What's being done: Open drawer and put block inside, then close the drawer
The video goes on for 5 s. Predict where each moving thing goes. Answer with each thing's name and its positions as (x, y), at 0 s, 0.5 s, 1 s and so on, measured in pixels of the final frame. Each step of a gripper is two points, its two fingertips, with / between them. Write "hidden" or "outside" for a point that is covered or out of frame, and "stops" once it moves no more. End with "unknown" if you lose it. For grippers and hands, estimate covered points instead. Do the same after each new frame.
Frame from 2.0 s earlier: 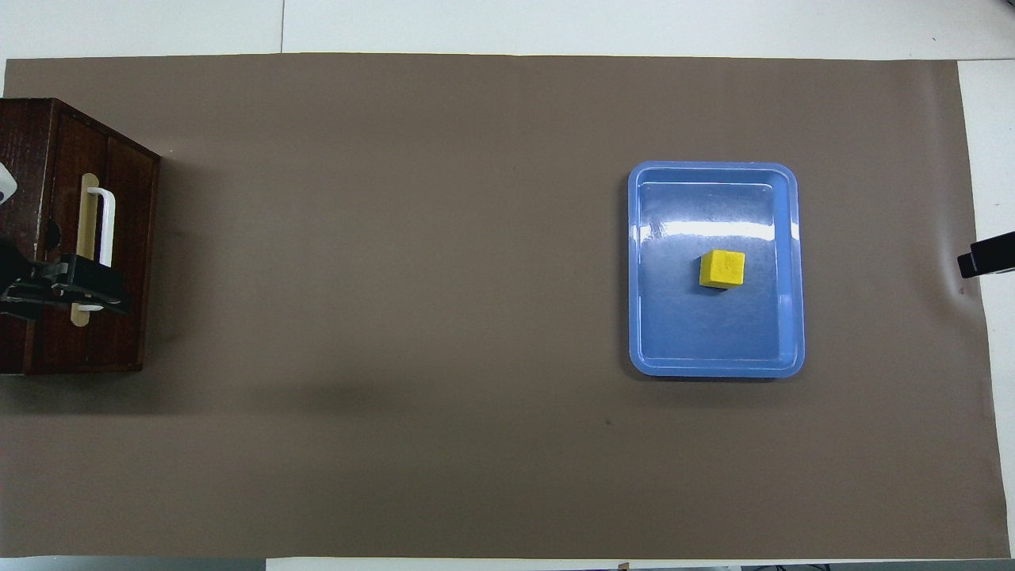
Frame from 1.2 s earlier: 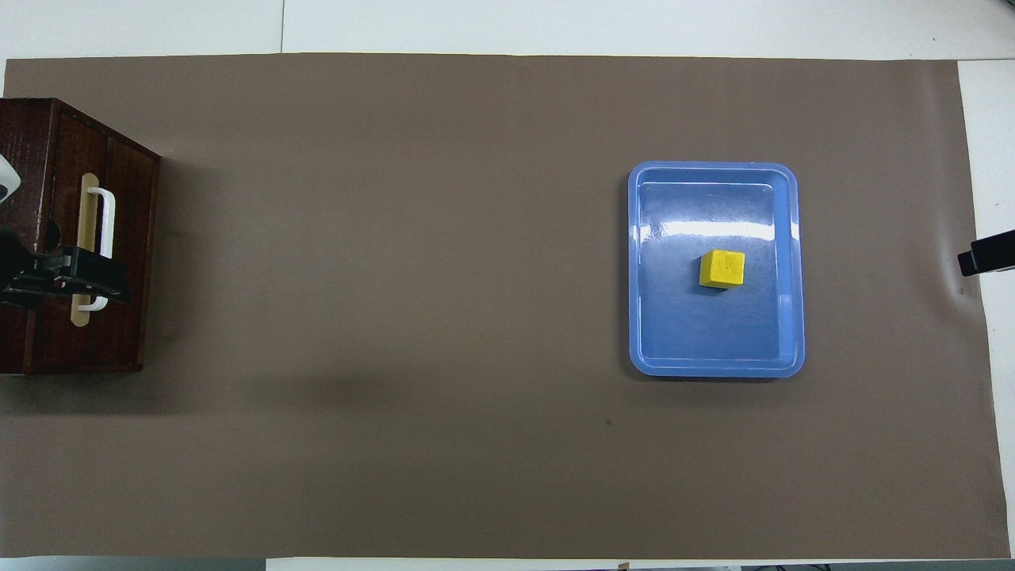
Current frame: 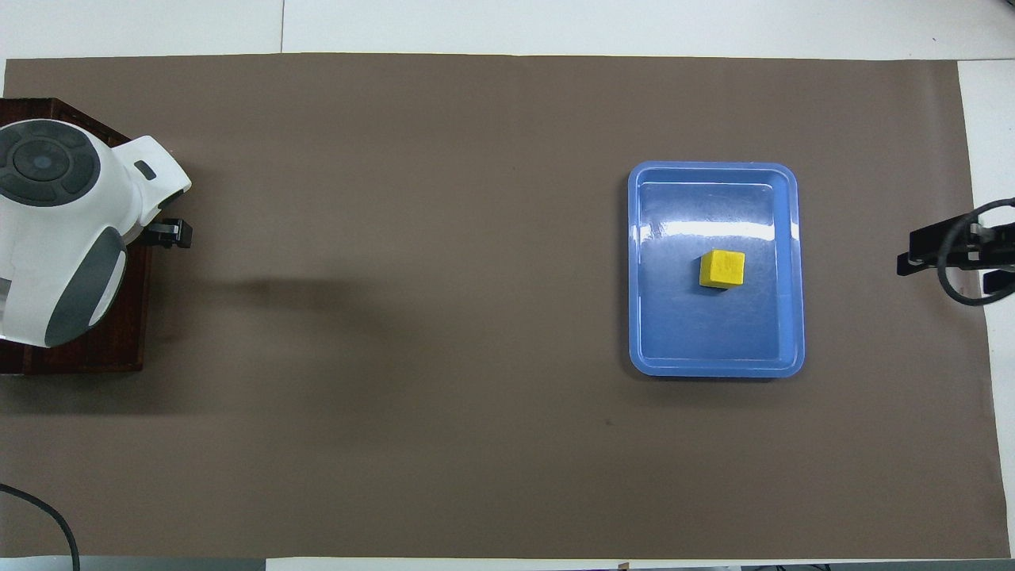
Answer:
yellow block: (722, 268) (722, 268) (722, 268) (722, 268) (722, 268) (722, 268) (722, 268) (721, 269) (721, 252) (665, 221) (544, 211)
wooden drawer with white handle: (73, 244) (73, 244) (73, 244) (73, 244) (73, 244) (94, 242) (125, 241) stops
robot's left gripper: (164, 237)/(85, 229) (174, 236)/(102, 219) (170, 235)/(98, 219) (162, 233)/(90, 214) (176, 230)/(104, 216) (248, 226)/(179, 223) (298, 230)/(231, 234) (292, 199)/(222, 219) (253, 184)/(193, 228) (290, 189)/(252, 251) (299, 185)/(290, 255)
robot's right gripper: (986, 282)/(905, 265) (830, 284)/(792, 226) (778, 283)/(760, 221) (754, 291)/(742, 234) (747, 288)/(736, 232) (741, 297)/(730, 242) (738, 301)/(726, 247) (730, 292)/(723, 258) (731, 273)/(724, 239) (697, 224)/(687, 183) (557, 233)/(548, 189)

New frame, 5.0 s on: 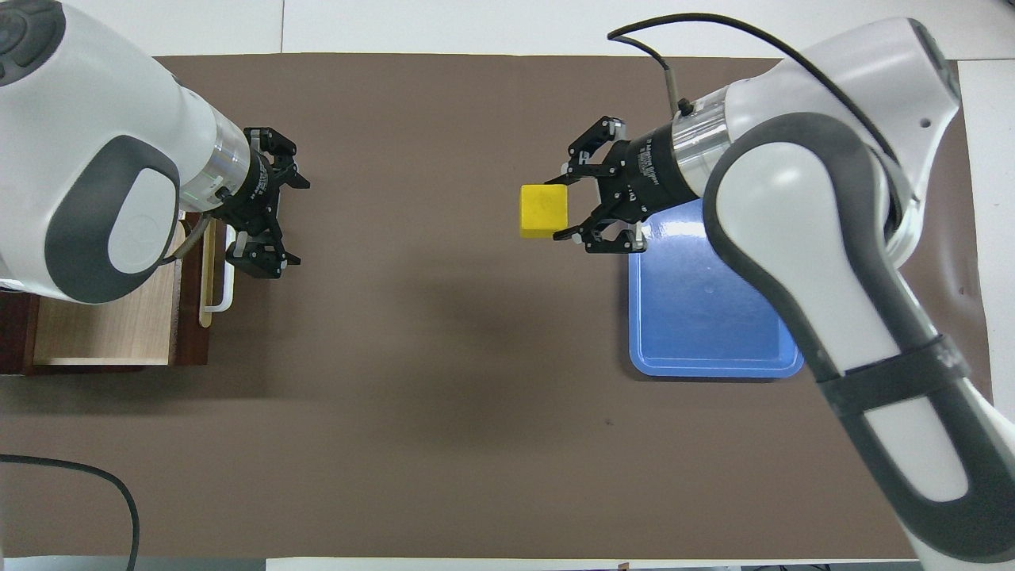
yellow block: (544, 211) (475, 227) (458, 232) (462, 232) (461, 236) (455, 236) (408, 235) (217, 212) (47, 225) (88, 243) (126, 257)
robot's left gripper: (299, 185)/(290, 255) (362, 191)/(369, 262) (426, 198)/(438, 271) (450, 207)/(460, 277) (456, 219)/(462, 262) (454, 217)/(460, 261) (423, 218)/(428, 262) (214, 182)/(214, 228) (48, 205)/(50, 248) (113, 227)/(116, 266) (130, 226)/(132, 286)
robot's right gripper: (557, 233)/(548, 189) (482, 255)/(478, 211) (473, 256)/(470, 212) (473, 256)/(470, 213) (475, 260)/(471, 217) (474, 259)/(470, 215) (518, 245)/(517, 169) (714, 196)/(704, 113) (890, 234)/(835, 167) outside/(943, 219) outside/(991, 287)

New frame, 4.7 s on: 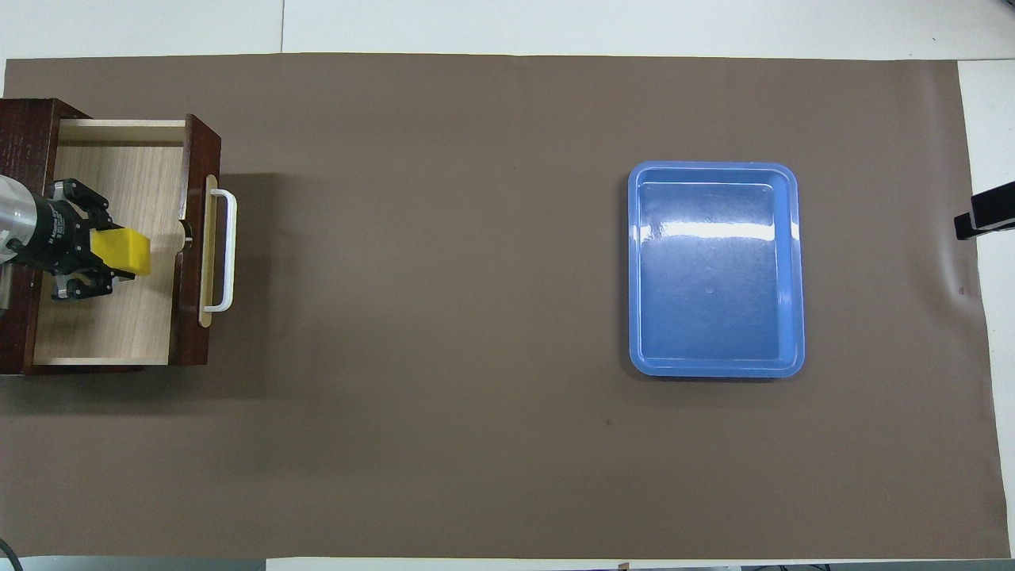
yellow block: (120, 252) (131, 262) (138, 271) (121, 279) (81, 279) hidden hidden hidden hidden hidden hidden
wooden drawer with white handle: (125, 241) (125, 241) (125, 241) (120, 241) (98, 241) (86, 243) (73, 244) stops
robot's left gripper: (129, 236)/(131, 275) (111, 208)/(112, 279) (189, 214)/(189, 283) (195, 225)/(193, 290) (134, 224)/(131, 290) (68, 233)/(67, 299) (61, 236)/(50, 302) (93, 258)/(27, 312) (111, 288)/(28, 311) (130, 300)/(46, 313) (151, 301)/(69, 310)
robot's right gripper: outside/(982, 242) outside/(977, 291) outside/(950, 270) outside/(944, 269) outside/(946, 269) outside/(954, 267) outside/(953, 267) stops

